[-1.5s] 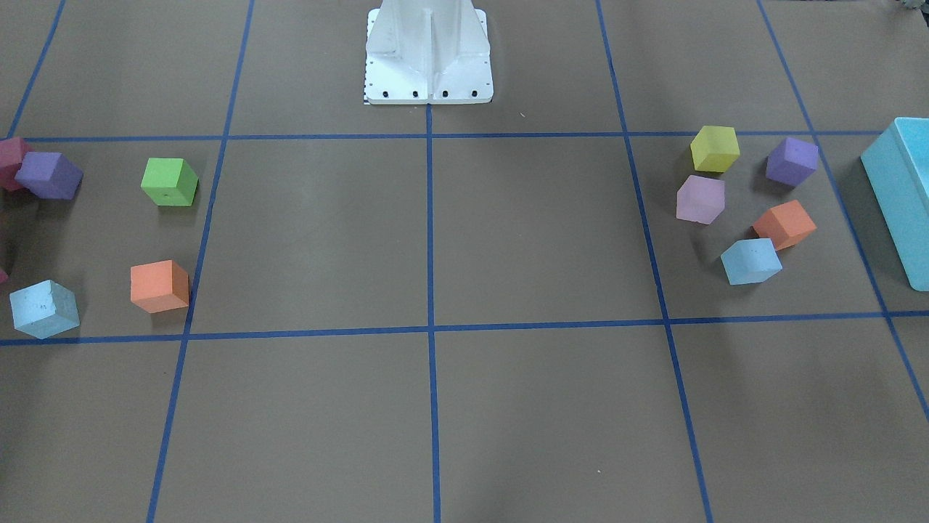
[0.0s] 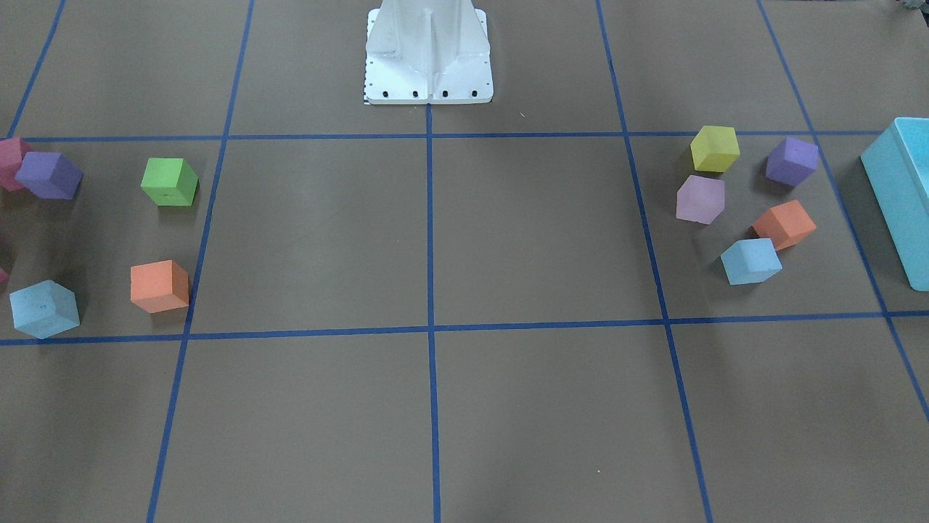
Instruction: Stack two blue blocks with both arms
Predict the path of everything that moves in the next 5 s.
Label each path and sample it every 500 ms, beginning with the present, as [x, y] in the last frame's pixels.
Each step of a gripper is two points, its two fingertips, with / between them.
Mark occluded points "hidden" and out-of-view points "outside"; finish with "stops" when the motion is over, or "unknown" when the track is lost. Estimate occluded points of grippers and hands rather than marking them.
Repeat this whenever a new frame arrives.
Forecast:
light blue block: [45, 309] [45, 309] [45, 309] [45, 309] [45, 309] [45, 309] [45, 309] [45, 309] [48, 310] [54, 312] [146, 282]
robot's left gripper: outside outside outside outside outside outside outside outside outside outside [908, 268]/[859, 272]
robot's right gripper: outside outside [9, 297]/outside [28, 305]/outside [64, 306]/[1, 327] [77, 305]/[17, 326] [74, 302]/[15, 323] [73, 306]/[23, 324] [69, 309]/[34, 322] [73, 316]/[36, 328] [157, 280]/[118, 288]

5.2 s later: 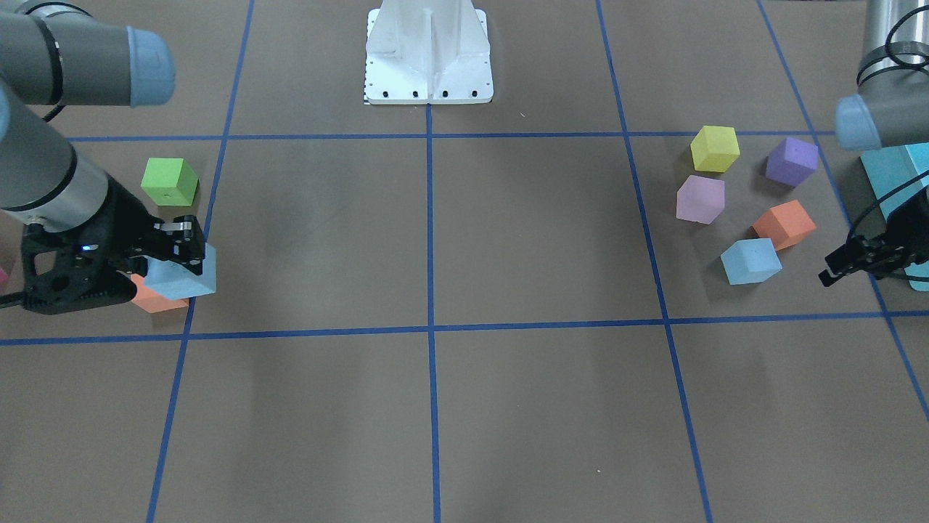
light blue block: [181, 270] [268, 252] [335, 235] [361, 219] [387, 219] [412, 228] [430, 234] [438, 238] stops
light blue block: [750, 261] [750, 261] [750, 261] [750, 261] [750, 261] [750, 261] [750, 261] [750, 261] [747, 262] [725, 263] [632, 246]
robot's left gripper: [874, 276]/[826, 281] [801, 281]/[755, 289] [800, 272]/[754, 278] [782, 269]/[737, 275] [770, 268]/[726, 274] [770, 268]/[725, 273] [770, 268]/[725, 273] [772, 267]/[727, 272] [764, 264]/[721, 268] [742, 268]/[713, 271] [667, 253]/[633, 260]
robot's right gripper: [200, 269]/[161, 277] [306, 248]/[272, 252] [353, 231]/[321, 233] [376, 213]/[347, 214] [405, 220]/[376, 220] [430, 227]/[402, 226] [447, 233]/[418, 233] [462, 229]/[411, 230] [451, 226]/[398, 227] [369, 249]/[310, 251] [162, 301]/[91, 306]

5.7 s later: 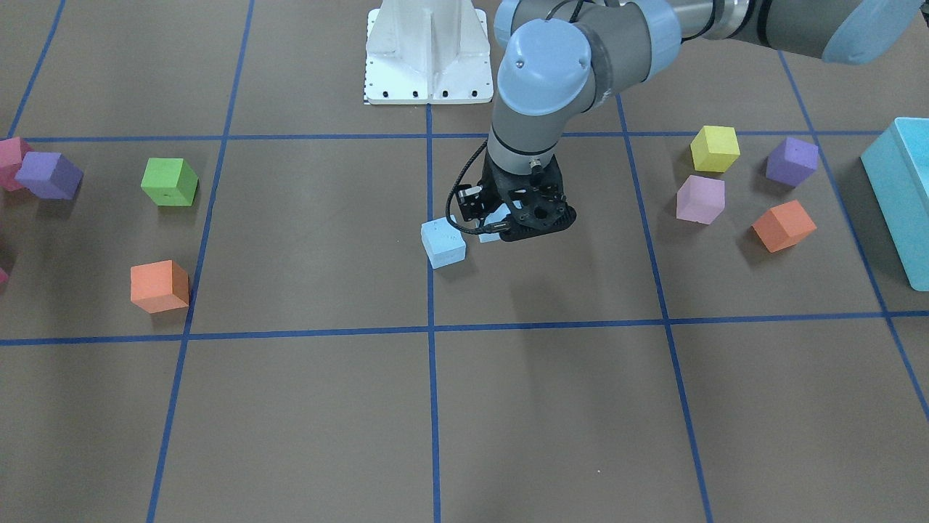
light blue block: [499, 221] [481, 224] [463, 227] [449, 230] stops
robot's left gripper: [518, 216]/[483, 224] [478, 228]/[444, 234] [466, 236]/[434, 241] [463, 234]/[431, 239] [468, 232]/[428, 239] [492, 224]/[439, 229] [624, 254]/[564, 252] [828, 262]/[760, 253] outside outside outside

